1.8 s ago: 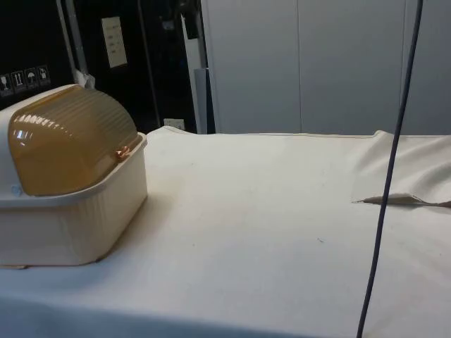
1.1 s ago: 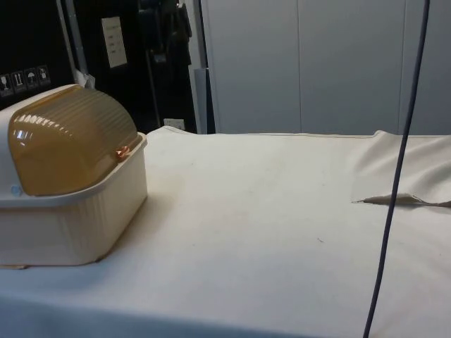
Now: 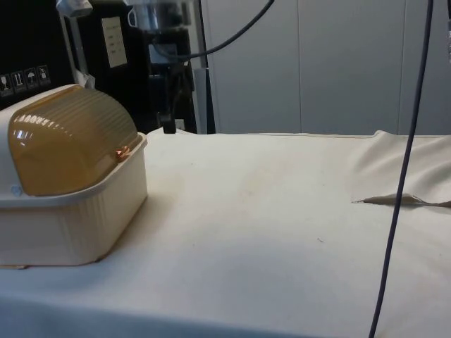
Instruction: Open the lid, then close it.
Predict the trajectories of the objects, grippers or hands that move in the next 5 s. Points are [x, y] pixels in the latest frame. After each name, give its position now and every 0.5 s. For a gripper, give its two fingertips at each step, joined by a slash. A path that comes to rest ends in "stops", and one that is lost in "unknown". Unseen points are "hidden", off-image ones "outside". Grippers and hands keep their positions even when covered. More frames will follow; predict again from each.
translucent amber lid: [71, 142] [71, 142] [71, 142] [71, 142] [71, 142] [71, 142] [69, 141] [71, 142] [71, 142] [70, 141] [63, 135]
black robot gripper: [170, 131]/[186, 117] [159, 138]/[175, 123] [148, 150]/[164, 133] [137, 161]/[152, 143] [136, 161]/[146, 148] [135, 161]/[140, 154] [132, 159]/[136, 154] [133, 159]/[136, 154] [133, 159]/[137, 154] [129, 158]/[133, 154] [121, 148]/[124, 143]

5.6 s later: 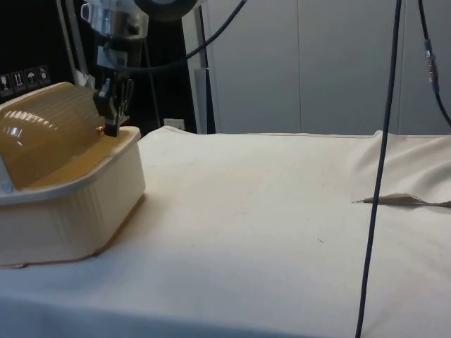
translucent amber lid: [55, 127] [54, 125] [48, 122] [43, 121] [38, 120] stops
black robot gripper: [111, 134]/[115, 130] [99, 130]/[103, 126] [84, 120]/[88, 116] [71, 104]/[76, 100] [58, 87]/[63, 84] [45, 68]/[50, 66] [34, 54]/[39, 51] [25, 49]/[40, 45] [16, 44]/[42, 38] [10, 45]/[41, 37] [9, 50]/[39, 42]

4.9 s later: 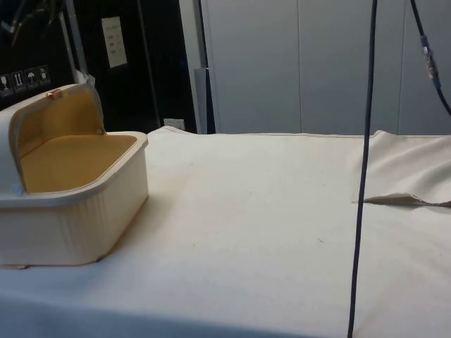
translucent amber lid: [38, 120] [38, 120] [38, 120] [38, 120] [38, 120] [38, 120] [38, 120] [39, 120] [42, 120] [46, 121] [50, 123]
black robot gripper: [8, 49]/[40, 40] [14, 56]/[36, 50] [19, 64]/[32, 59] [24, 72]/[32, 68] [28, 80]/[35, 77] [33, 88]/[38, 85] [37, 95]/[41, 92] [40, 95]/[45, 93] [49, 98]/[54, 95] [59, 102]/[64, 99] [70, 107]/[75, 104]

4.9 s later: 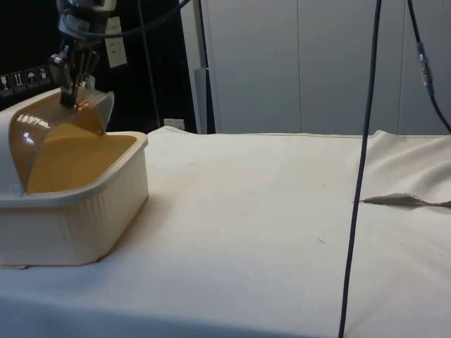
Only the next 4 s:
translucent amber lid: [49, 122] [53, 125] [56, 129] [60, 133] [65, 136] [69, 140] stops
black robot gripper: [67, 105]/[72, 102] [81, 113]/[86, 110] [95, 122]/[99, 119] [110, 133]/[114, 129] [125, 144]/[129, 141] [140, 156]/[145, 152] [149, 156]/[154, 152] [154, 148]/[158, 144] [159, 140]/[163, 136]

